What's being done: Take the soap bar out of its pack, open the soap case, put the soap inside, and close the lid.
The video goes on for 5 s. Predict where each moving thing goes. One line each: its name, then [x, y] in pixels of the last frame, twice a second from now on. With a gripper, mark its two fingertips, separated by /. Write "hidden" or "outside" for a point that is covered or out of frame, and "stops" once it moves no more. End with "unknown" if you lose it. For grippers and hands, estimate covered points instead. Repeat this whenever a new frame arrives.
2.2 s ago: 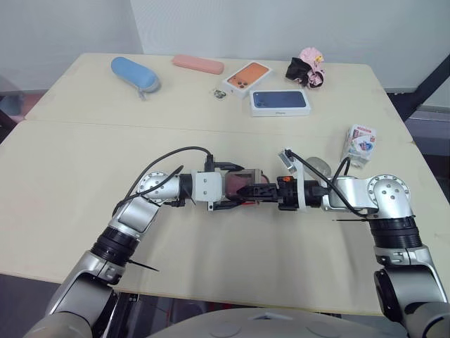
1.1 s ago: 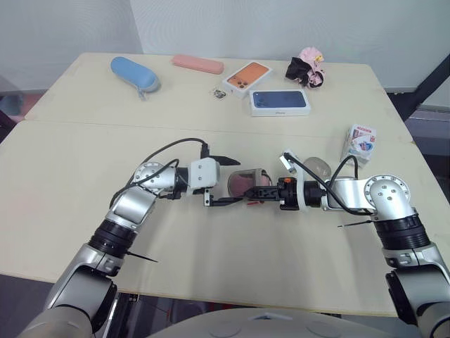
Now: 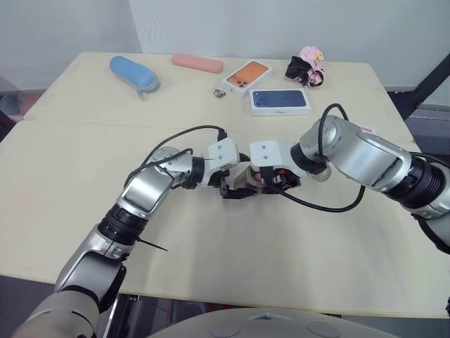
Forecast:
translucent grey soap case with red tab: [254, 180] [252, 182] [252, 181] [252, 180] [253, 182] [240, 187] [236, 194] [240, 191] [243, 191] [246, 192] [249, 191]
pink soap bar: [255, 180] [253, 181] [253, 180] [253, 179] [255, 181] [240, 187] [237, 194] [240, 190] [243, 190] [246, 191] [249, 190]
left gripper: [253, 160]/[257, 192] [255, 162]/[260, 194] [255, 161]/[259, 193] [255, 170]/[259, 189] [252, 173]/[256, 193] [239, 176]/[244, 200] [236, 183]/[241, 206] [240, 180]/[245, 203] [242, 180]/[247, 203] [246, 181]/[250, 204] [249, 180]/[254, 203]
right gripper: [248, 172]/[253, 192] [246, 173]/[251, 193] [247, 173]/[252, 193] [246, 171]/[251, 192] [245, 170]/[250, 195] [259, 178]/[260, 212] [273, 183]/[272, 216] [331, 171]/[321, 199] [374, 168]/[356, 188] [345, 152]/[335, 176] [320, 155]/[314, 176]

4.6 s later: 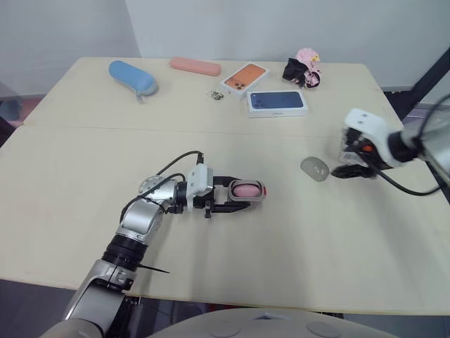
clear domed soap case lid: [315, 169] [319, 170] [317, 169] [297, 165] [278, 165] [259, 179] [252, 179] [253, 180] [251, 181] [249, 181] [244, 183]
right gripper: [339, 149]/[330, 173] [316, 156]/[309, 177] [318, 159]/[310, 177] [298, 156]/[295, 176] [279, 155]/[280, 177] [259, 167]/[264, 189] [252, 168]/[258, 188] [252, 169]/[258, 190] [251, 170]/[255, 191] [248, 171]/[252, 191] [246, 172]/[251, 195]

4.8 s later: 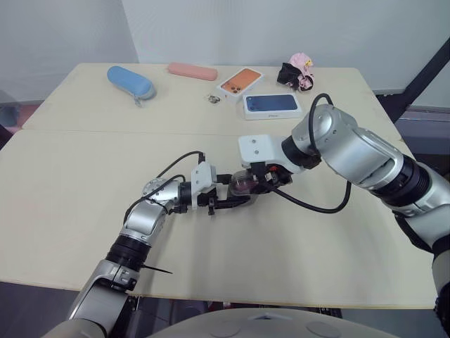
clear domed soap case lid: [247, 182] [241, 184] [235, 187] [234, 187] [232, 185] [231, 182] [231, 181] [231, 180] [230, 179] [236, 178] [242, 177]
right gripper: [246, 171]/[250, 192] [246, 174]/[251, 201] [247, 177]/[252, 211] [259, 165]/[264, 196] [247, 163]/[251, 196] [232, 164]/[236, 196] [225, 166]/[229, 196] [225, 168]/[230, 193] [226, 170]/[230, 190] [234, 168]/[238, 189] [243, 167]/[246, 189]

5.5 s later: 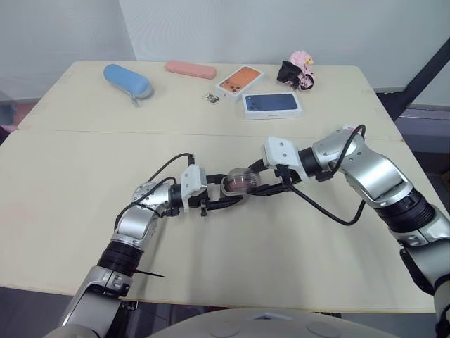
clear domed soap case lid: [243, 180] [243, 180] [241, 181] [238, 182] [238, 183] [236, 183] [234, 182] [233, 181] stops
right gripper: [246, 169]/[248, 192] [246, 170]/[249, 192] [244, 170]/[247, 193] [240, 170]/[244, 193] [240, 171]/[243, 194] [238, 170]/[243, 196] [237, 170]/[244, 203] [246, 166]/[252, 192] [269, 168]/[270, 179] [256, 165]/[257, 167] [220, 175]/[221, 177]

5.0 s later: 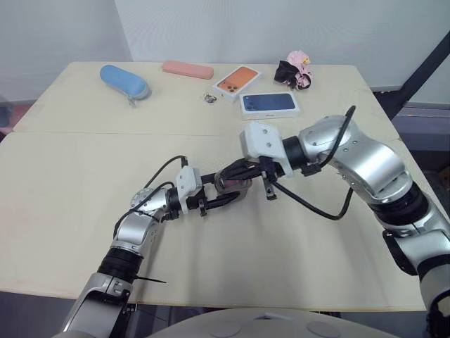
right gripper: [220, 175]/[221, 177] [220, 175]/[221, 178] [221, 175]/[222, 177] [226, 174]/[227, 176] [232, 173]/[233, 175] [217, 168]/[217, 170] [210, 177]/[211, 179] [223, 174]/[224, 176] [229, 168]/[230, 170] [234, 158]/[235, 160] [230, 165]/[236, 185]

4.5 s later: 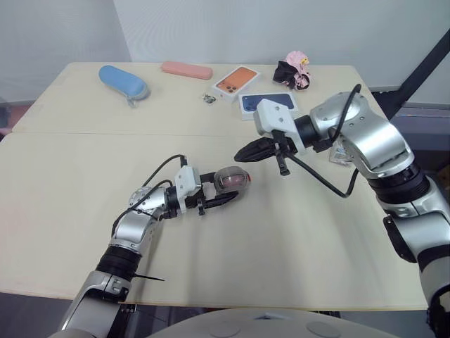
translucent grey soap case with red tab: [232, 182] [234, 189] [237, 195] stops
pink soap bar: [233, 181] [235, 188] [237, 195] stops
clear domed soap case lid: [231, 178] [232, 185] [233, 192] [232, 192] [233, 191] [240, 188] stops
left gripper: [231, 172]/[238, 192] [233, 178]/[240, 199] [235, 184]/[243, 206] stops
right gripper: [234, 158]/[235, 160] [230, 165]/[236, 185] [226, 173]/[236, 211] [228, 176]/[236, 206] [232, 177]/[237, 201] [239, 174]/[244, 198] [237, 176]/[242, 201] [238, 177]/[242, 201] [237, 177]/[241, 202] [236, 177]/[242, 203] [237, 176]/[246, 211]

